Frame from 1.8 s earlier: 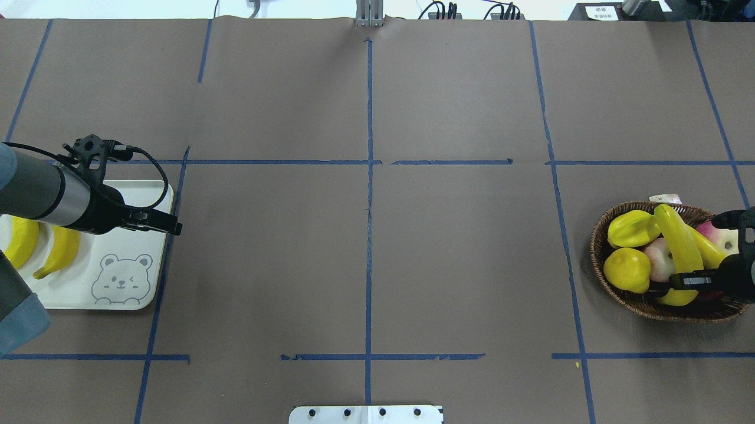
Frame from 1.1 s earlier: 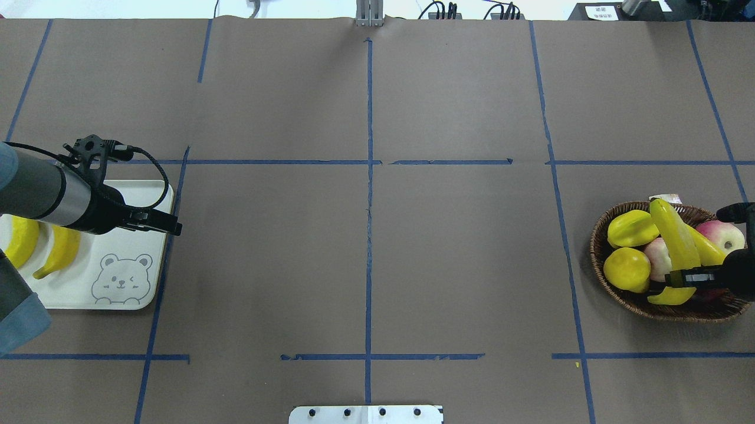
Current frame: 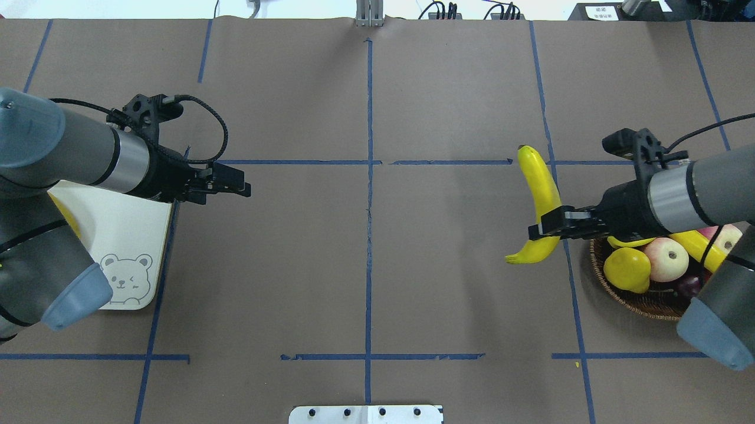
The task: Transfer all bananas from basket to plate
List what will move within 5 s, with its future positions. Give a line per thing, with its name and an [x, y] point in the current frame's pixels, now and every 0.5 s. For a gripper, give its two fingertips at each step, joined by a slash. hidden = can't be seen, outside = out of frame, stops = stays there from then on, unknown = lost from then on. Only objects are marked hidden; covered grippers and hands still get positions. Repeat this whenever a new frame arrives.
curved yellow banana: [541, 206] [463, 217] [391, 230] [377, 232] [363, 235] [350, 238] [348, 238] [336, 236] [307, 235] [270, 243] [225, 238]
robot's left gripper: [217, 196]/[258, 187] [269, 196]/[310, 177] [304, 208]/[346, 186] [329, 214]/[370, 192] [335, 219]/[372, 199] [346, 218]/[367, 207] [348, 217]/[363, 210] [340, 216]/[355, 208] [308, 210]/[323, 202] [274, 218]/[290, 211] [189, 205]/[204, 195]
robot's right gripper: [516, 234]/[531, 236] [431, 248]/[448, 250] [371, 261]/[389, 263] [344, 263]/[362, 265] [336, 263]/[354, 265] [335, 262]/[354, 265] [333, 261]/[354, 264] [327, 254]/[370, 261] [345, 253]/[393, 261] [372, 257]/[424, 267] [414, 239]/[468, 249]

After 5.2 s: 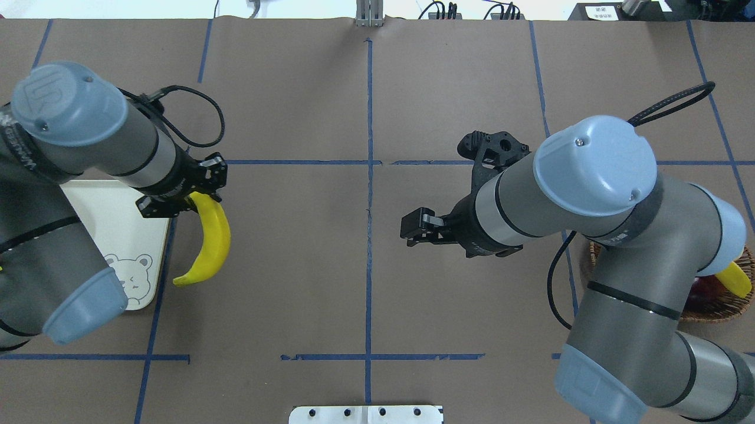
curved yellow banana: [209, 234] [107, 217] [97, 221] [83, 225] stops
robot's left gripper: [153, 197]/[168, 186] [93, 193]/[106, 181] [86, 199]/[98, 188] [71, 207]/[83, 197] [61, 209]/[91, 182] [89, 204]/[126, 171] [156, 226]/[197, 200] [234, 232]/[275, 213] [257, 227]/[299, 209] stops
robot's right gripper: [425, 235]/[479, 244] [438, 230]/[492, 239] [438, 231]/[492, 239] [437, 232]/[491, 240] [447, 230]/[501, 237] [503, 238]/[558, 235] [600, 245]/[653, 229] [675, 251]/[723, 223] [692, 261]/[734, 232] [709, 269]/[746, 238] [705, 284]/[737, 251]

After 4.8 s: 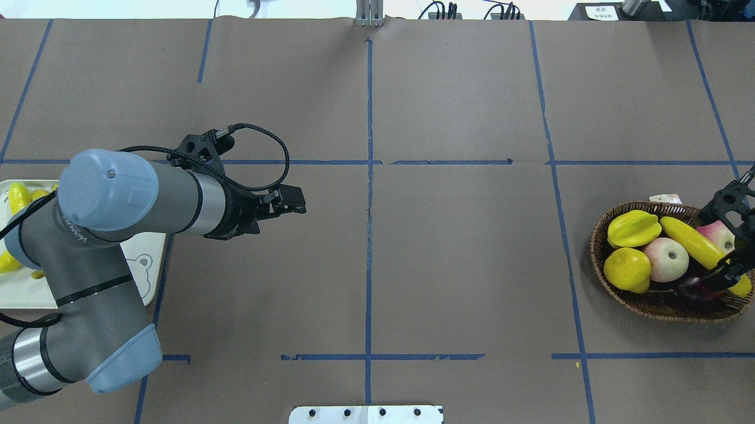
long yellow banana: [707, 253] [707, 253] [708, 253] [711, 242] [670, 221] [624, 199] [546, 194] [455, 206] [405, 219] [383, 225] [370, 229]
robot's left gripper: [260, 227]/[302, 209] [259, 228]/[301, 209] [259, 229]/[301, 211] [260, 230]/[302, 212] [260, 231]/[302, 213] [265, 231]/[307, 213] [278, 226]/[321, 207] [290, 216]/[333, 195] [315, 206]/[355, 176] [339, 202]/[376, 169] [346, 203]/[381, 172]
robot's right gripper: [708, 277]/[742, 244] [707, 285]/[735, 256] [712, 281]/[727, 264] [712, 272]/[729, 256] [684, 254]/[701, 238] [613, 223]/[632, 213] [515, 216]/[535, 211] [444, 224]/[464, 222] [381, 238]/[400, 239] [359, 246]/[378, 247] [349, 246]/[368, 247]

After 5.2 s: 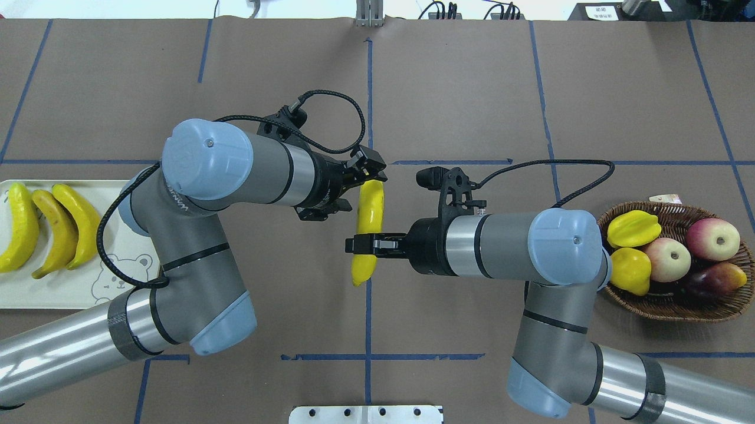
long yellow banana: [368, 230] [367, 230] [365, 231] [364, 231] [363, 232] [361, 232] [347, 232] [324, 231] [291, 228] [218, 227] [140, 215]
robot's left gripper: [349, 205]/[383, 177] [353, 208]/[385, 182] [358, 210]/[387, 186] [364, 206]/[384, 190] [364, 204]/[382, 191] [363, 203]/[381, 191] [349, 206]/[368, 194] [316, 206]/[335, 197] [267, 201]/[288, 194] [200, 198]/[222, 192] [142, 187]/[165, 183]
robot's right gripper: [347, 245]/[366, 246] [346, 245]/[365, 246] [345, 247]/[364, 248] [342, 247]/[362, 248] [341, 247]/[363, 248] [337, 246]/[377, 248] [344, 246]/[384, 249] [364, 249]/[408, 253] [409, 231]/[456, 238] [454, 218]/[503, 218] [519, 196]/[568, 188]

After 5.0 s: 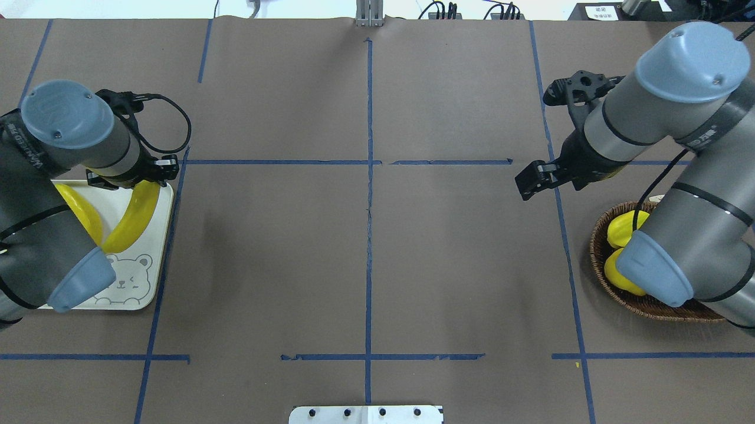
long yellow banana: [134, 214] [102, 218] [102, 222] [109, 225] stops
robot's left gripper: [138, 187]/[161, 183] [95, 192]/[117, 183] [88, 195]/[108, 184] [94, 205]/[114, 196] [84, 199]/[126, 187] [41, 182]/[95, 178] outside/[15, 181] outside outside outside outside
robot's right gripper: [525, 195]/[573, 186] [591, 190]/[635, 174] [617, 191]/[660, 174] [618, 191]/[661, 174] [619, 191]/[661, 173] [625, 189]/[668, 172] [657, 186]/[699, 167] [732, 187]/outside outside outside outside

